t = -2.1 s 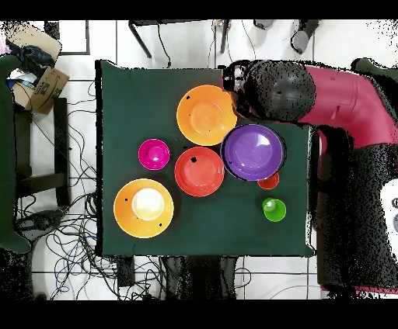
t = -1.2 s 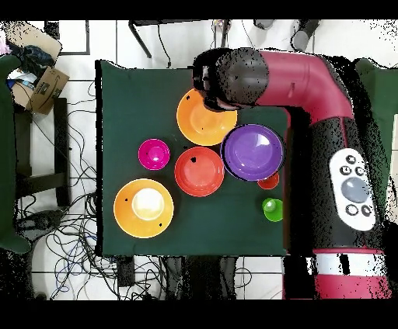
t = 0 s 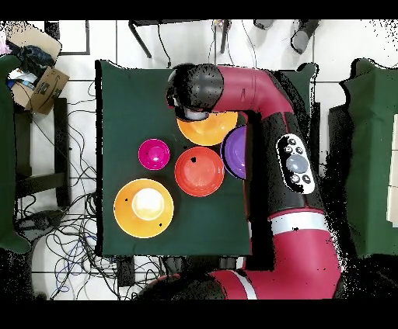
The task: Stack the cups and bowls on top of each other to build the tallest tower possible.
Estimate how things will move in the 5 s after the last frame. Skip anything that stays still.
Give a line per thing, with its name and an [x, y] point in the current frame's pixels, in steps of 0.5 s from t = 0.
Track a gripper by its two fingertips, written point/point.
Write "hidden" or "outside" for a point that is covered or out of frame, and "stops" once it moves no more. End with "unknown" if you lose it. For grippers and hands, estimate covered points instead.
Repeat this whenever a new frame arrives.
gripper: [186, 98]/[199, 98] [168, 100]/[182, 102] [155, 112]/[168, 114] [153, 114]/[167, 115] [155, 117]/[169, 119] [162, 120]/[176, 122] [180, 119]/[193, 121] [197, 122]/[210, 124] [210, 125]/[223, 128] [217, 131]/[230, 134] [214, 135]/[227, 139]

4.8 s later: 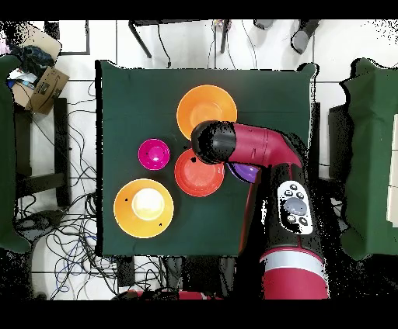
gripper: [216, 133]/[228, 137] [213, 136]/[225, 139] [209, 138]/[221, 141] [205, 139]/[217, 142] [203, 139]/[215, 142] [195, 142]/[208, 145] [181, 144]/[192, 147] [166, 143]/[177, 147] [170, 141]/[181, 145] [182, 146]/[192, 150] [187, 145]/[198, 150]

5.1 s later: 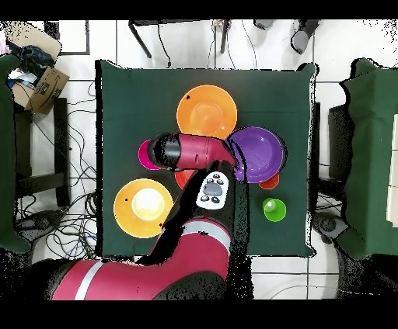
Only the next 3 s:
gripper: [188, 147]/[199, 151] [190, 147]/[200, 152] [193, 148]/[204, 153] [196, 146]/[206, 150] [191, 147]/[201, 153] [185, 154]/[194, 160] [183, 160]/[192, 166]

